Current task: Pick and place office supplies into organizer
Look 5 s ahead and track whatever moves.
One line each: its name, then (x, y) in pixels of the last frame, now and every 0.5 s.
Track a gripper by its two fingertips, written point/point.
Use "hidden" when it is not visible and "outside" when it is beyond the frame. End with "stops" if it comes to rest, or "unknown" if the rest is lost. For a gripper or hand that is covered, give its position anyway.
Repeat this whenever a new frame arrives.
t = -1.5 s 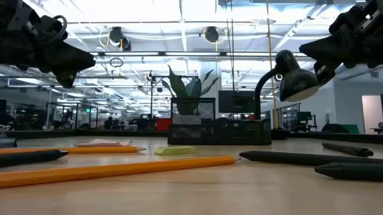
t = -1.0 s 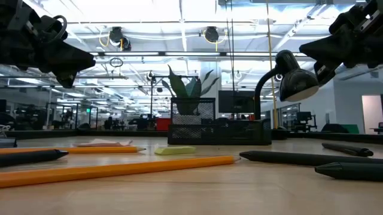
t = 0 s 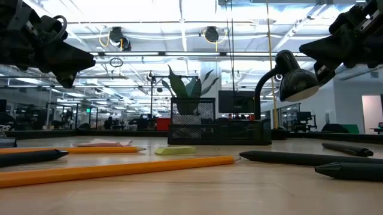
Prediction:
robot's left gripper: (96, 63)/(93, 58) (97, 63)/(94, 59) (101, 42)/(99, 36) (100, 32)/(98, 25) (99, 36)/(98, 29) (99, 36)/(98, 29) (99, 31)/(97, 23) stops
robot's right gripper: (300, 66)/(300, 66) (300, 66)/(300, 66) (292, 55)/(292, 55) (292, 50)/(292, 51) (293, 17)/(293, 17) (273, 12)/(273, 12) (295, 58)/(295, 58) (266, 18)/(266, 18) (319, 51)/(319, 51) (331, 110)/(338, 112) (333, 124)/(358, 128)

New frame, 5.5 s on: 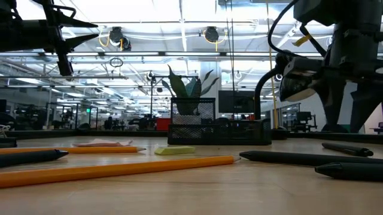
black pen: (347, 149) (347, 149) (357, 150) (362, 150) (358, 146) (334, 122) (252, 65) (222, 61) (207, 75) (197, 84) (194, 91)
robot's right gripper: (331, 134)/(350, 137) (322, 150)/(340, 152) (331, 154)/(348, 155) (344, 158)/(350, 158) (338, 154)/(340, 154) (309, 127)/(311, 128) (237, 70)/(239, 71) (223, 54)/(223, 55) (202, 67)/(203, 68) (192, 77)/(193, 77) (190, 84)/(192, 85)

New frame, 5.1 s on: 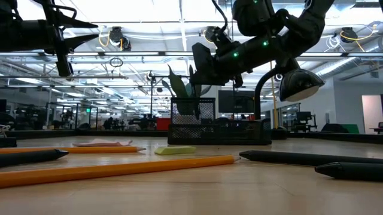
black pen: (194, 92) (195, 110) (194, 114) (193, 118) stops
robot's right gripper: (190, 84)/(192, 85) (190, 84)/(194, 85) (186, 66)/(195, 71) (179, 13)/(182, 29) (181, 0)/(187, 20) (318, 32)/(324, 51) (352, 109)/(359, 125) (378, 140)/(382, 150) outside outside (355, 186)/(355, 186)

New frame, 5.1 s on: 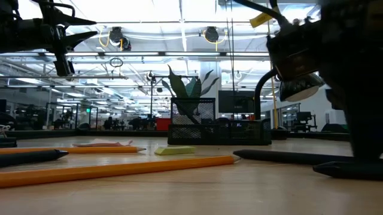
black pen: (310, 159) (271, 152) (262, 155) (262, 155) (262, 155) (262, 155) (262, 155) (262, 155) (262, 155) (259, 155) (253, 155)
yellow-green eraser: (175, 150) (175, 150) (175, 150) (175, 150) (175, 150) (175, 150) (175, 150) (175, 150) (175, 150) (171, 151) (163, 151)
robot's left gripper: (99, 31)/(96, 23) (99, 31)/(96, 23) (98, 31)/(96, 23) (99, 33)/(97, 25) (100, 36)/(98, 28) stops
robot's right gripper: (342, 182)/(342, 182) (276, 133)/(276, 133) (227, 93)/(229, 96) (157, 19)/(158, 21) (212, 43)/(219, 58) (279, 107)/(284, 118) (271, 130)/(275, 134) (268, 142)/(273, 145) (277, 168)/(281, 169) (287, 183)/(287, 181) (279, 182)/(279, 180)

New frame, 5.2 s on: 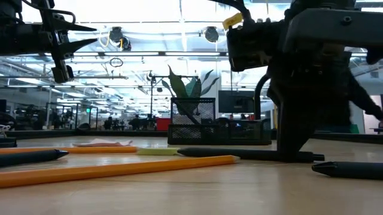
black pen: (251, 155) (238, 143) (229, 125) (212, 95) (202, 55) (214, 58) (183, 29) (170, 16) (183, 15) (186, 13) (182, 10)
robot's left gripper: (98, 39)/(96, 30) (98, 39)/(96, 30) (98, 39)/(96, 30) (98, 38)/(96, 30) (98, 37)/(96, 29) (98, 37)/(96, 29) (98, 36)/(96, 27) (99, 35)/(97, 27) (99, 36)/(97, 27) (102, 50)/(100, 44) (108, 44)/(108, 43)
robot's right gripper: (272, 178)/(272, 177) (265, 154)/(265, 154) (261, 137)/(261, 137) (225, 100)/(226, 100) (206, 55)/(207, 56) (225, 65)/(225, 65) (187, 35)/(188, 36) (169, 18)/(169, 20) (188, 20)/(188, 21) outside outside

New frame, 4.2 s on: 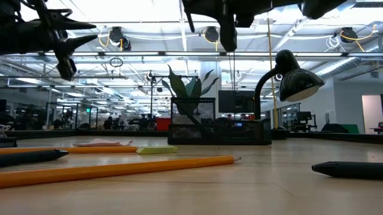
black pen: (189, 14) (185, 12) (181, 10) (177, 10) (175, 10) (175, 12) (175, 16) (175, 20) stops
robot's left gripper: (99, 35)/(96, 27) (104, 55)/(104, 52) (115, 41)/(114, 40) (138, 52)/(138, 53) (155, 55)/(154, 57) (158, 43)/(157, 45) (159, 39)/(156, 42) (174, 30)/(173, 33) (180, 28)/(179, 31) stops
robot's right gripper: (185, 11)/(184, 13) outside outside outside outside outside outside (173, 3)/(173, 4) (172, 3)/(172, 4) (173, 2)/(172, 3) outside/(172, 3)

